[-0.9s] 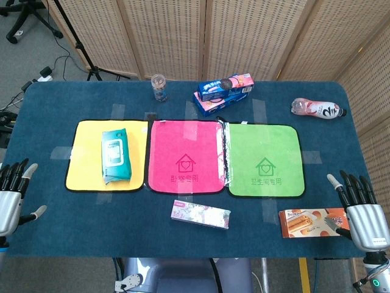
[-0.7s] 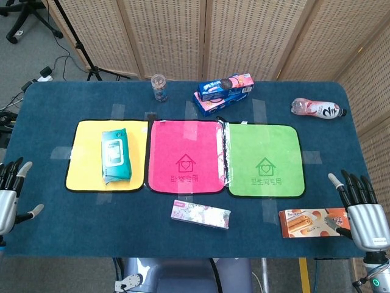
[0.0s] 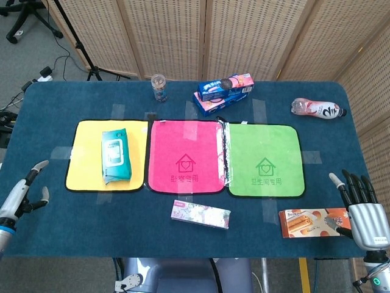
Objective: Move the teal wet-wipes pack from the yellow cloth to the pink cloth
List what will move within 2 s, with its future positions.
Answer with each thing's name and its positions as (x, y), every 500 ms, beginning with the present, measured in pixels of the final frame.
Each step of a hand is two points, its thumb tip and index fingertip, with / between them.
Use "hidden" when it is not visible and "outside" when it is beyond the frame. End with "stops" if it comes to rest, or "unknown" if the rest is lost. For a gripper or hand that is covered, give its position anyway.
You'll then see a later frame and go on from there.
teal wet-wipes pack: (116, 156) (116, 156) (116, 156) (133, 154) (159, 155)
left robot hand: (45, 188)/(48, 162) (67, 165)/(78, 144) (90, 161)/(98, 142) (114, 158)/(120, 139) (144, 157)/(149, 139)
right robot hand: (326, 218)/(330, 174) (328, 216)/(333, 172) (330, 215)/(336, 170) (333, 214)/(339, 169) (335, 213)/(342, 167)

